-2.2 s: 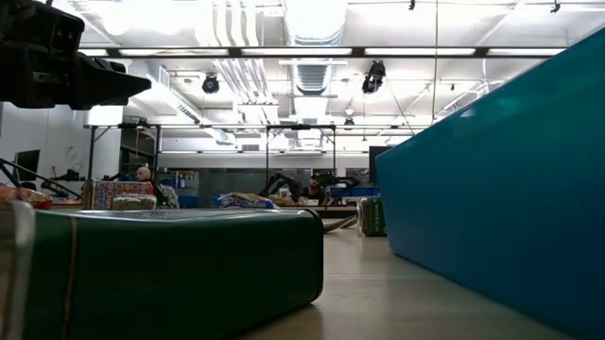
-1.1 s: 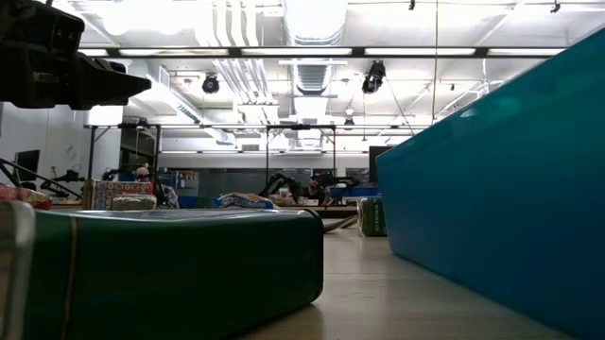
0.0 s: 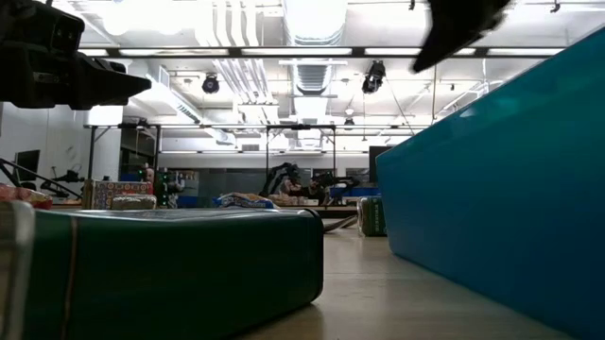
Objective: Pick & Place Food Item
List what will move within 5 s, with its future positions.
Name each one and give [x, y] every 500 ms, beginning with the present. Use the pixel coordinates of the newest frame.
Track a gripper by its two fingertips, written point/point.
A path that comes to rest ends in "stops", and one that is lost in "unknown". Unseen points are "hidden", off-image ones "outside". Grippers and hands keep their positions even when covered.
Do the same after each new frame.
robot's right gripper: [410, 72]/[420, 67] [326, 99]/[339, 101] [293, 124]/[307, 132] [256, 159]/[273, 165] [250, 190]/[268, 194] [254, 186]/[272, 188] [244, 175]/[260, 183] [223, 156]/[240, 163] [245, 93]/[260, 103] [361, 52]/[367, 64] [390, 54]/[393, 66]

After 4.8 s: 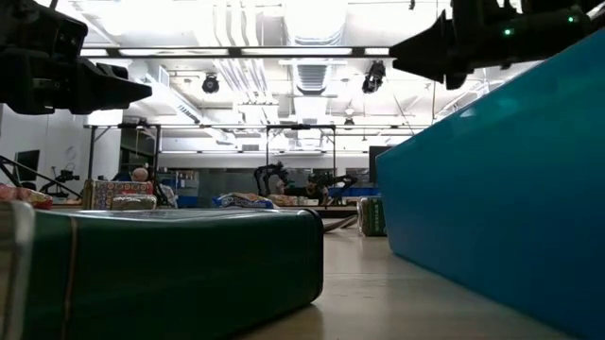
robot's left gripper: [150, 93]/[150, 93] [150, 93]/[150, 93] [149, 93]/[149, 93] [149, 93]/[149, 93] [149, 93]/[149, 93] [160, 73]/[160, 73] [213, 84]/[213, 84] [258, 142]/[259, 141] [252, 169]/[269, 161] [234, 183]/[252, 177] [232, 206]/[250, 200]

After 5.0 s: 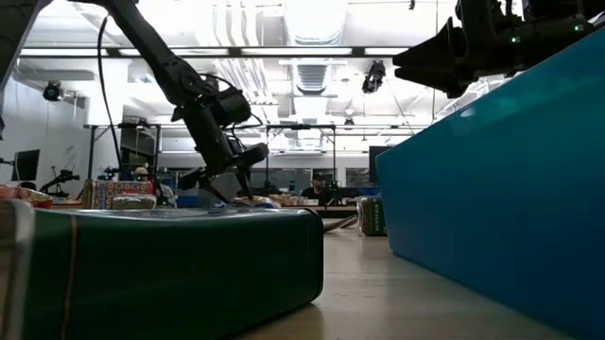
blue snack bag: [249, 205] [251, 205] [253, 206] [253, 206] [253, 206] [277, 206] [306, 207] [335, 208] [352, 207] [357, 209] [357, 210]
flat brown pouch: [334, 226] [334, 226] [334, 226] [334, 226] [334, 226] [334, 226] [336, 226] [346, 227] [358, 228] stops
robot's left gripper: [232, 206]/[250, 200] [240, 207]/[258, 199] [261, 199]/[279, 187] [237, 177]/[256, 170] [234, 206]/[254, 201] [258, 211]/[276, 203] [293, 203]/[312, 191] [323, 219]/[341, 202] [346, 213]/[364, 191] [348, 197]/[366, 176] [328, 130]/[342, 110]

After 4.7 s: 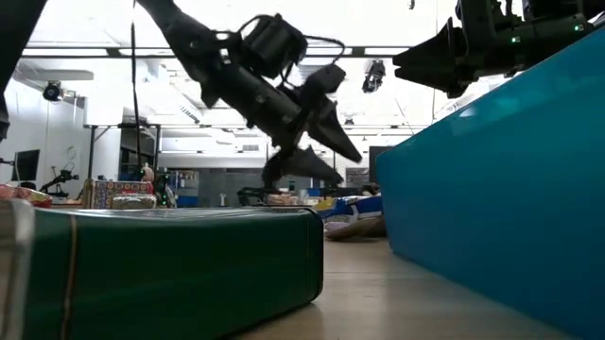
robot's left gripper: [341, 179]/[357, 159] [310, 83]/[318, 60] [231, 9]/outside outside outside [203, 4]/outside [203, 3]/outside [203, 3]/outside [203, 3]/outside [203, 3]/outside [203, 9]/outside
robot's right gripper: [391, 64]/[393, 75] [391, 64]/[393, 75] [391, 64]/[393, 75] [391, 64]/[393, 75] [391, 64]/[393, 75] [391, 64]/[393, 75] [391, 64]/[393, 75] [391, 64]/[393, 75] [391, 64]/[393, 75] [389, 49]/[391, 63] [365, 65]/[364, 73]

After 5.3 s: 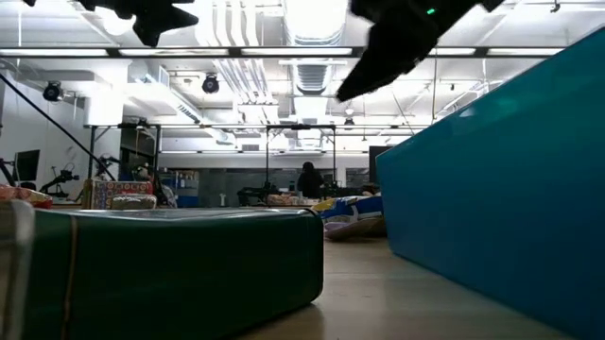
blue snack bag: [357, 210] [357, 210] [358, 209] [359, 209] [361, 209] [363, 209] [364, 208] [376, 191] [390, 170] [400, 144] [438, 59]
robot's left gripper: [200, 21]/[194, 2] [189, 51]/[181, 37] [184, 61]/[176, 48] stops
robot's right gripper: [336, 98]/[336, 102] [312, 161]/[316, 157] [316, 203]/[317, 196] [308, 208]/[309, 201] [311, 228]/[312, 218] [324, 231]/[325, 223] [327, 226]/[328, 226] [328, 185]/[328, 185] [366, 141]/[365, 141] [380, 106]/[379, 106] [413, 20]/[413, 20]

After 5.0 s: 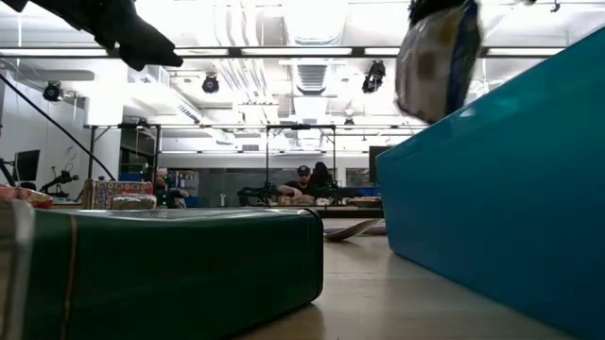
robot's right gripper: [413, 20]/[413, 20] outside outside outside outside outside outside outside [550, 3]/[549, 23] [443, 56]/[448, 68] [411, 66]/[411, 79]

